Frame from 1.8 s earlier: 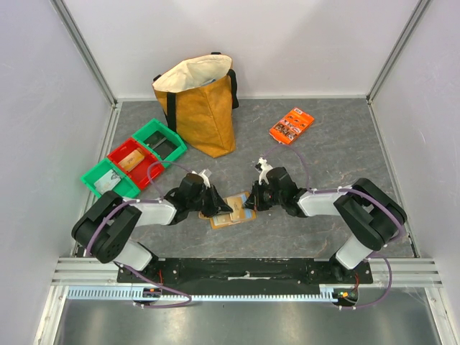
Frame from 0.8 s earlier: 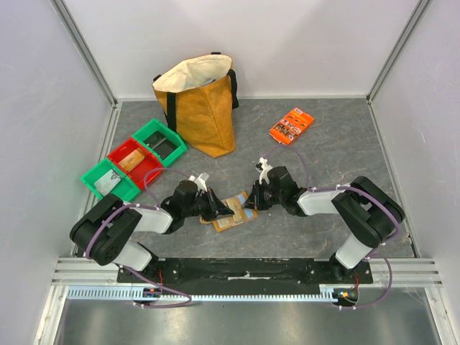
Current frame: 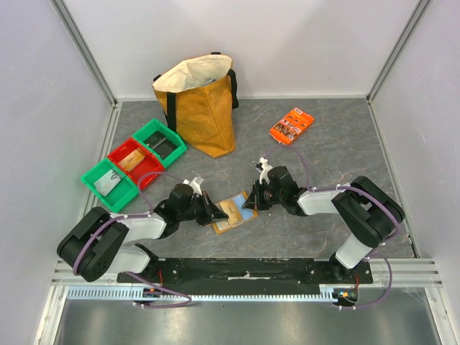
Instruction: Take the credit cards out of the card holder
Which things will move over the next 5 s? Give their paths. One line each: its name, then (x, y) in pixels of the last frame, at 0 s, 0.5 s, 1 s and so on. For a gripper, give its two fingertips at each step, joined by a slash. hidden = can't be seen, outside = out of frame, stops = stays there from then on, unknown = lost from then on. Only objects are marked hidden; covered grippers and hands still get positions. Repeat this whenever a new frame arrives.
gold credit card: (230, 211) (228, 212) (232, 211) (233, 211) (232, 211) (231, 211) (226, 210) (227, 209) (232, 207) (230, 210) (232, 193)
robot's left gripper: (228, 216)/(228, 216) (225, 218)/(225, 218) (224, 220)/(226, 219) (224, 220)/(227, 217) (225, 218)/(229, 215) (230, 212)/(230, 212) (223, 210)/(223, 210) (221, 211)/(221, 211) (227, 206)/(227, 206) (226, 210)/(226, 210) (203, 181)/(216, 195)
robot's right gripper: (244, 206)/(244, 206) (246, 206)/(246, 206) (247, 204)/(247, 204) (244, 209)/(244, 209) (243, 209)/(243, 209) (243, 209)/(243, 209) (244, 209)/(244, 209) (240, 205)/(252, 198) (239, 201)/(244, 185) (236, 205)/(236, 205) (238, 192)/(238, 192)

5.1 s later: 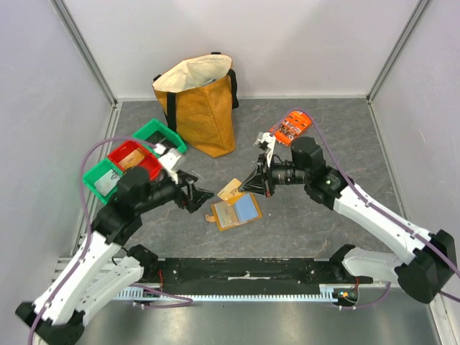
gold credit card: (232, 191) (229, 176) (224, 178) (214, 171) (166, 162) (134, 157) (133, 158) (133, 160) (132, 160) hidden (131, 160)
robot's left gripper: (199, 178)/(213, 192) (205, 182)/(215, 188) (217, 180)/(218, 181) (209, 175)/(209, 175) (157, 159)/(157, 159) (132, 152)/(132, 152) (132, 157)/(132, 157) (131, 156)/(131, 155) (126, 159)/(131, 152) (126, 142)/(137, 132) (195, 188)/(206, 186)
robot's right gripper: (239, 189)/(239, 189) (238, 176)/(238, 176) (233, 178)/(233, 178) (235, 182)/(241, 176) (246, 188)/(260, 177) (249, 191)/(265, 179) (250, 192)/(266, 180) (249, 194)/(265, 182) (251, 196)/(266, 184) (250, 202)/(266, 191) (241, 214)/(258, 203)

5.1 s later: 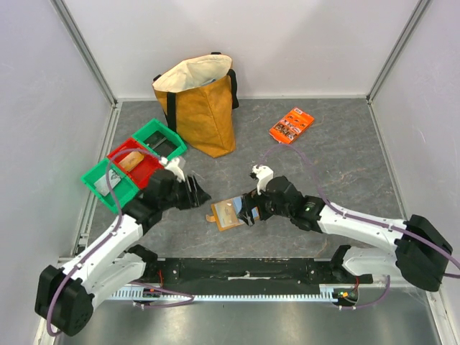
robot's left gripper: (198, 198)/(209, 196) (206, 215)/(213, 214) (208, 224)/(208, 224) (208, 224)/(208, 224) (212, 209)/(215, 209) (223, 212)/(223, 212) (221, 223)/(221, 223) (221, 224)/(221, 224) (220, 225)/(220, 225) (220, 218)/(221, 218) (222, 218)/(222, 218)
robot's right gripper: (239, 215)/(256, 203) (232, 216)/(247, 207) (217, 220)/(233, 209) (224, 222)/(239, 210) (228, 209)/(238, 201) (233, 202)/(234, 201) (233, 206)/(234, 206) (228, 197)/(232, 195) (221, 211)/(233, 202) (232, 212)/(241, 207) (229, 216)/(239, 209)

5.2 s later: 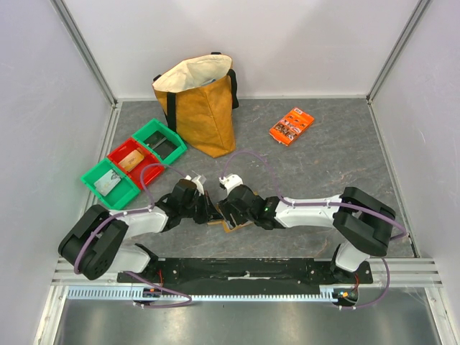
tan leather card holder: (239, 212) (238, 208) (237, 206) (235, 206) (232, 206) (229, 206) (226, 206) (225, 207) stops
robot's left gripper: (222, 218)/(222, 218) (223, 217)/(223, 217) (224, 216)/(224, 216) (224, 217)/(224, 217) (210, 213)/(211, 212) (217, 195)/(223, 193) (221, 200)/(227, 197) (222, 204)/(226, 201) (223, 205)/(226, 202) (225, 207)/(227, 205) (226, 207)/(227, 206)
robot's right gripper: (226, 218)/(240, 208) (229, 219)/(242, 208) (235, 210)/(243, 204) (249, 191)/(257, 187) (244, 192)/(251, 188) (237, 187)/(240, 185) (237, 198)/(239, 197) stops

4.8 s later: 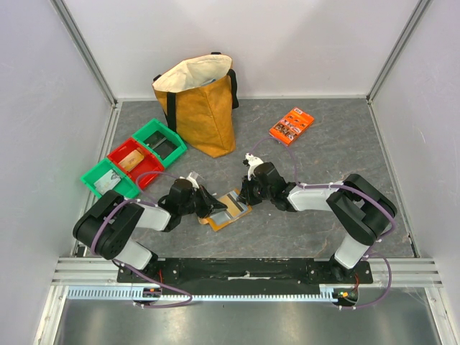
robot's left gripper: (226, 207)/(226, 206) (226, 207)/(228, 205) (221, 204)/(224, 201) (221, 206)/(224, 204) (220, 203)/(223, 201) (220, 202)/(223, 200) (220, 202)/(223, 200) (218, 202)/(220, 200) (218, 202)/(220, 201) stops

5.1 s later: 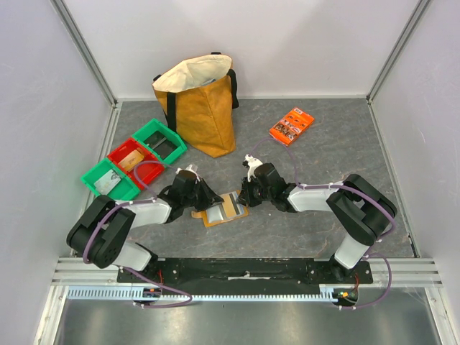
tan leather card holder: (224, 209) (224, 209) (226, 211) (226, 213) (226, 216) (228, 219) stops
robot's left gripper: (221, 201)/(223, 200) (223, 202)/(224, 201) (222, 205)/(222, 205) (218, 210)/(218, 210) (220, 201)/(224, 197) (224, 214)/(228, 210) (225, 220)/(229, 217) stops

